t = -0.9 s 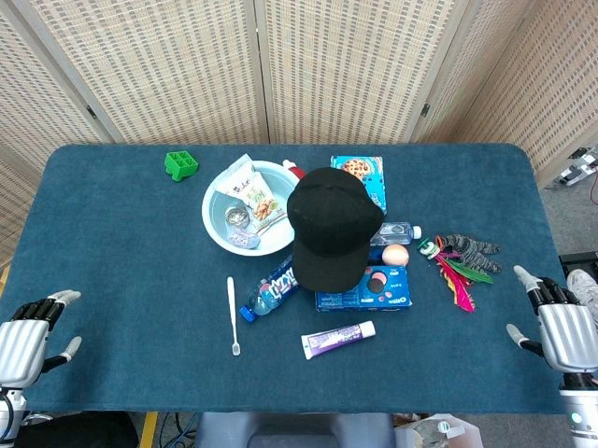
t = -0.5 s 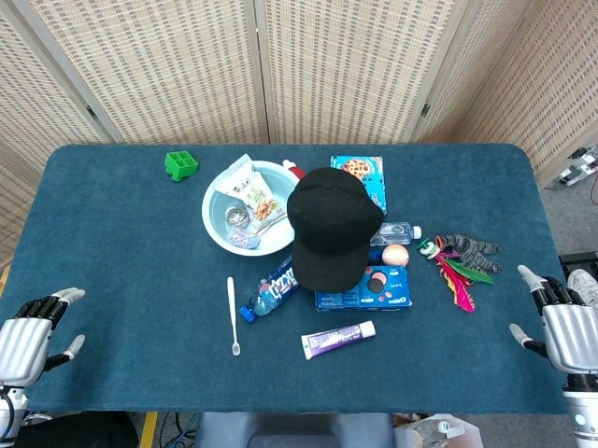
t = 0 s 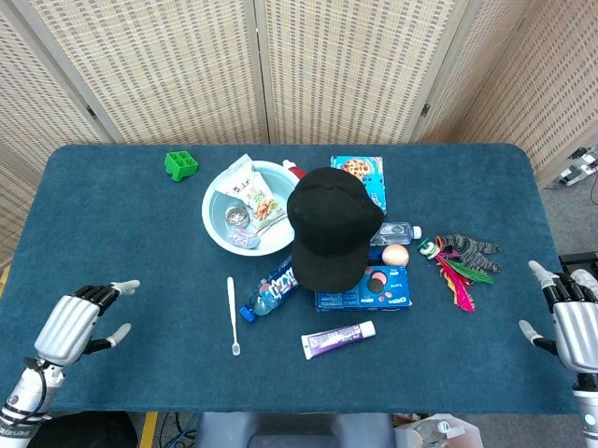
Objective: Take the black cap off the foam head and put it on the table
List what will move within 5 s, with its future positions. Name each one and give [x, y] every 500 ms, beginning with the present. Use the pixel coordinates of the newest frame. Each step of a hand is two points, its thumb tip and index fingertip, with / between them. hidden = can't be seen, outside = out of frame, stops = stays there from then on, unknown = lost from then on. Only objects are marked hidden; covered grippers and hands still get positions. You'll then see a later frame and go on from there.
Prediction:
black cap: [334, 229] [334, 229] [334, 229] [334, 229] [333, 228] [332, 227] [330, 222] [329, 211] [329, 194] [305, 164] [208, 131]
left hand: [129, 326]/[138, 283] [206, 315]/[227, 283] [262, 311]/[287, 283] [296, 302]/[320, 278] [312, 297]/[334, 275] [314, 292]/[334, 270] [312, 283]/[330, 262] [305, 266]/[320, 246] [296, 237]/[315, 219] [279, 176]/[284, 162] [185, 145]/[188, 130]
right hand: [521, 322]/[531, 262] [530, 327]/[541, 267] [536, 331]/[548, 270] [542, 334]/[558, 274] [552, 338]/[570, 279] [556, 339]/[575, 281] [558, 339]/[579, 282] [561, 339]/[581, 282] [564, 341]/[586, 284] [565, 343]/[587, 285] [559, 339]/[577, 280]

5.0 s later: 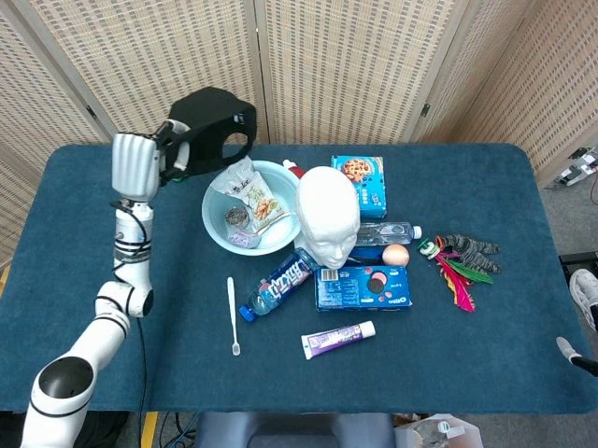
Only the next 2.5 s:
black cap: [208, 131] [131, 172] [149, 231] [164, 244] [164, 253] [164, 260]
left hand: [185, 145]/[188, 130] [110, 187]/[114, 174] [128, 247]/[134, 235] [165, 287]/[175, 271] [152, 301]/[170, 246] [119, 318]/[121, 256]
right hand: [559, 339]/[577, 280] [548, 334]/[566, 274] [542, 332]/[558, 273] [544, 335]/[561, 274] [544, 335]/[560, 275] [539, 333]/[554, 273]

